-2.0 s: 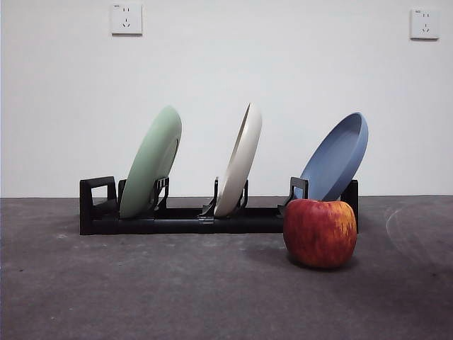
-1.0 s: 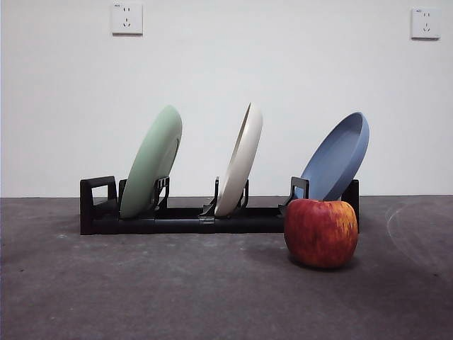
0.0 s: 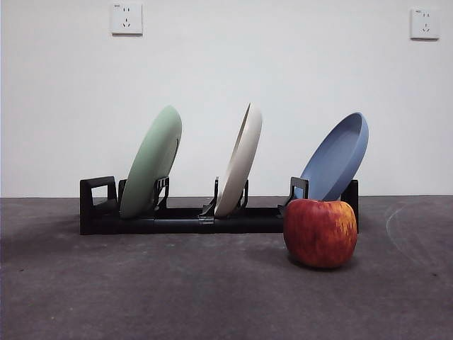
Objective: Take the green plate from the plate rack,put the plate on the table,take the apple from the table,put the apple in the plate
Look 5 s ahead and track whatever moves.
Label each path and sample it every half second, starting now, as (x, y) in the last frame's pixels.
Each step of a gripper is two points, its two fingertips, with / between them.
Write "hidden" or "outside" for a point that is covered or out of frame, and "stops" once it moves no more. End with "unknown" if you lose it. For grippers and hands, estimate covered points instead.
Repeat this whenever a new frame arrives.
green plate: (151, 161) (151, 161) (151, 161) (151, 161) (151, 161) (151, 161) (152, 150) (149, 65) (109, 6) (85, 69) (132, 188)
left gripper: outside outside (140, 67)/(173, 50) (134, 63)/(182, 46) (148, 101)/(197, 88) (149, 116)/(183, 109) (162, 106)/(177, 105) outside outside outside (190, 165)/(198, 170)
right gripper: outside outside (285, 20)/(330, 40) (276, 15)/(334, 43) (277, 14)/(341, 41) (282, 17)/(346, 44) (284, 19)/(348, 44) (290, 23)/(354, 44) (322, 13)/(383, 25) (387, 3)/(431, 11) (427, 8)/(452, 22)

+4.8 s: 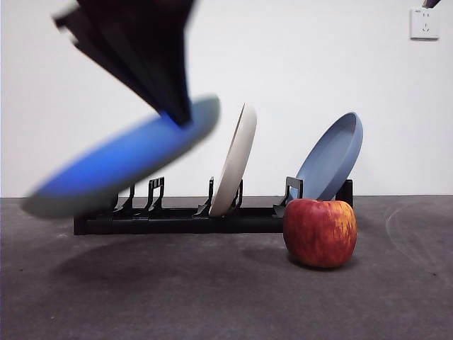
green plate: (122, 157) (145, 226) (156, 257) stops
red apple: (320, 233) (320, 233) (320, 233) (320, 233) (320, 233) (320, 233) (320, 233) (320, 233) (320, 233) (317, 231) (225, 149)
left gripper: (178, 122)/(186, 125) (204, 218)/(212, 225) (205, 256)/(235, 268) outside outside outside outside outside outside outside outside
right gripper: (426, 7)/(452, 21) (427, 8)/(452, 22) (428, 8)/(452, 23) (433, 12)/(452, 26) outside (408, 96)/(452, 113) (339, 129)/(397, 145) (271, 174)/(342, 184) (283, 208)/(347, 204) (302, 219)/(347, 213) (213, 129)/(260, 140)

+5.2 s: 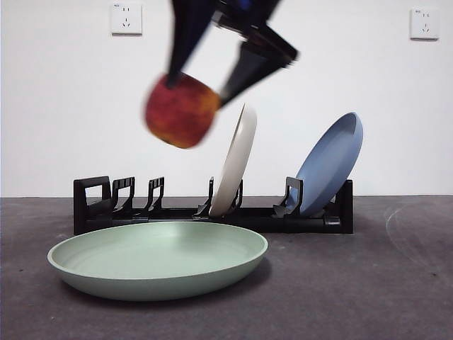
red apple: (182, 110) (157, 198) (164, 232) stops
right gripper: (171, 86)/(219, 105) (139, 185)/(191, 179) (147, 221)/(200, 214) (141, 222)/(203, 213) (135, 219)/(210, 213) (173, 138)/(247, 150) (217, 39)/(289, 66) outside outside outside outside

